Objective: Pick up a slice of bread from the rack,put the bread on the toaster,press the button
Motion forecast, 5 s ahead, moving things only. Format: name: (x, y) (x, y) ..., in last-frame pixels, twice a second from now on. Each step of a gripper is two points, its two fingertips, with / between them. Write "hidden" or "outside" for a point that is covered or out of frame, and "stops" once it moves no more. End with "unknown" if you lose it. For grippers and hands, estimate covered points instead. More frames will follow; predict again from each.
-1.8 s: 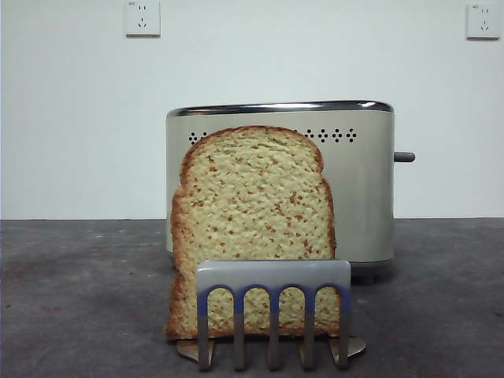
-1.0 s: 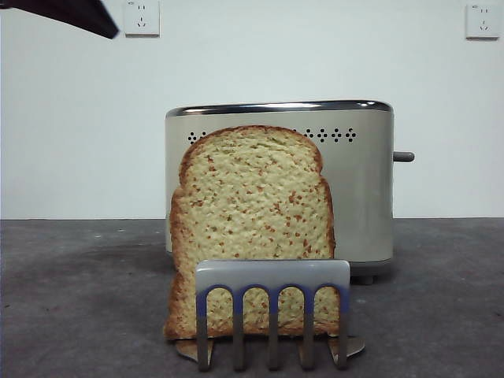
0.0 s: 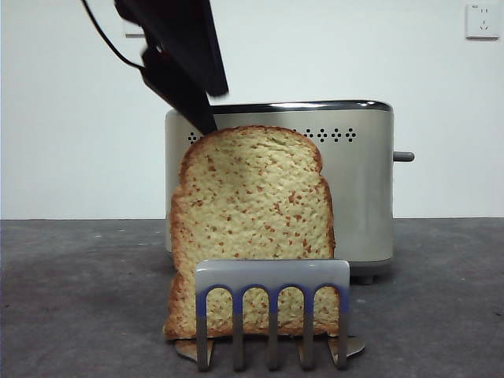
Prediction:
slice of bread: (254, 234) (254, 234) (251, 231) (252, 131) (268, 18) (265, 0) (278, 34) (281, 53) (267, 63) (263, 68) (274, 88)
left gripper: (220, 92)/(213, 134) (243, 154)/(225, 167) (243, 162)/(236, 164) (243, 64)/(238, 65) outside outside outside (261, 30)/(257, 31) (250, 37)/(247, 38) (249, 42)/(246, 42) (262, 62)/(259, 62)

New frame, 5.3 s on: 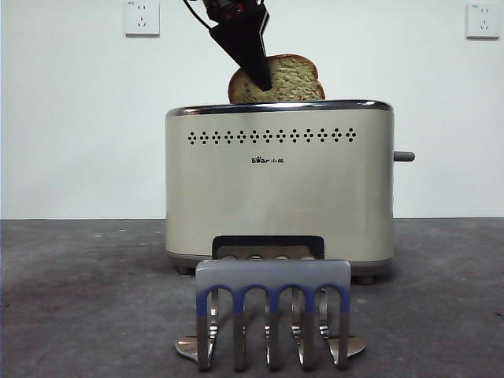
slice of bread: (278, 113) (274, 108) (278, 117) (278, 119) (278, 123) (278, 140) (278, 152) (278, 160) (278, 161) (279, 159) (280, 128)
gray toaster lever: (404, 157) (404, 157) (404, 157) (404, 159) (405, 162) (404, 180) (404, 194) (403, 207) (404, 207) (403, 202) (404, 163)
left gripper: (267, 88)/(265, 87) (279, 78)/(265, 88) outside outside outside outside outside outside outside outside outside
right gripper: outside outside (487, 59)/(490, 62) (420, 100)/(423, 104) (398, 152)/(400, 155) (398, 170)/(400, 173) (398, 183)/(400, 187) (394, 196)/(396, 199) (396, 196)/(398, 200) (398, 192)/(401, 196) (400, 128)/(402, 132)

